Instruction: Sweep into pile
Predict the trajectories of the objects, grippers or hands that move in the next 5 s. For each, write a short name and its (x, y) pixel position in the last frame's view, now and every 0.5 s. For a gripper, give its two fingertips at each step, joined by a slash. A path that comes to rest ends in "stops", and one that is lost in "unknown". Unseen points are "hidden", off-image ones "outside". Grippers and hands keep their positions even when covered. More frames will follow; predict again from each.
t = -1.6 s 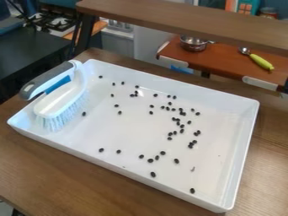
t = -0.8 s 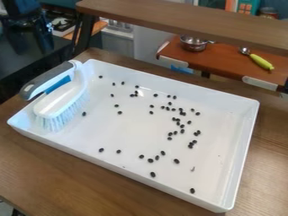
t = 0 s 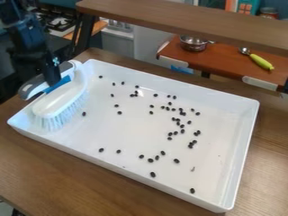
white scrub brush with grey handle: (58, 96) (66, 100) (74, 105) (82, 109) (105, 120) (134, 134) (168, 144) (186, 154) (148, 95) (95, 67) (74, 70)
white plastic tray: (144, 129) (144, 129) (144, 129) (144, 129) (144, 129) (144, 129) (144, 129) (141, 133) stops
black beans: (160, 122) (160, 122) (160, 122) (161, 122) (162, 123) (165, 124) (171, 129) (174, 136) stops
black robot gripper: (32, 81)/(54, 85) (41, 89)/(62, 93) (51, 96)/(71, 101) (61, 104)/(80, 110) (87, 120)/(105, 126) (115, 136)/(135, 143) (149, 148)/(171, 155) (167, 147)/(192, 155) (126, 90)/(148, 93) (75, 65)/(92, 66) (57, 68)/(74, 71)

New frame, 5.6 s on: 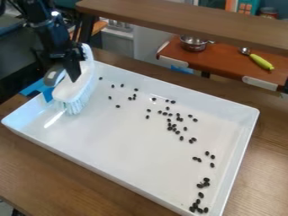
white scrub brush with grey handle: (73, 81) (83, 85) (95, 89) (115, 94) (142, 104) (175, 116) (204, 129) (192, 112) (158, 74) (99, 75) (65, 81)
black beans: (175, 138) (175, 138) (175, 138) (178, 139) (183, 141) (197, 149) (215, 159) (219, 164) stops
black robot gripper: (58, 77)/(75, 81) (70, 80)/(87, 83) (84, 84)/(101, 87) (103, 91)/(121, 94) (130, 100)/(150, 104) (163, 113)/(184, 117) (193, 126)/(215, 130) (177, 107)/(199, 110) (135, 68)/(156, 69) (77, 77)/(96, 79) (46, 80)/(63, 84)

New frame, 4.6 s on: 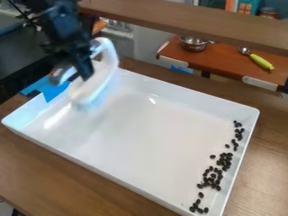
white scrub brush with grey handle: (90, 75) (59, 83) (48, 89) (48, 92) (82, 106) (126, 122) (132, 105) (128, 79) (107, 69) (69, 87) (67, 104)
white plastic tray: (140, 134) (140, 134) (135, 133) (131, 131) (136, 133) (139, 133) stops
black beans: (218, 165) (218, 165) (213, 163) (208, 161) (214, 163) (218, 164) stops
black robot gripper: (68, 78)/(87, 80) (41, 81)/(58, 85) (29, 84)/(45, 89) (31, 90)/(47, 96) (66, 104)/(84, 110) (110, 121)/(129, 127) (114, 102)/(134, 107) (108, 74)/(128, 76) (87, 64)/(106, 65) (48, 78)/(68, 80) (39, 81)/(66, 79)

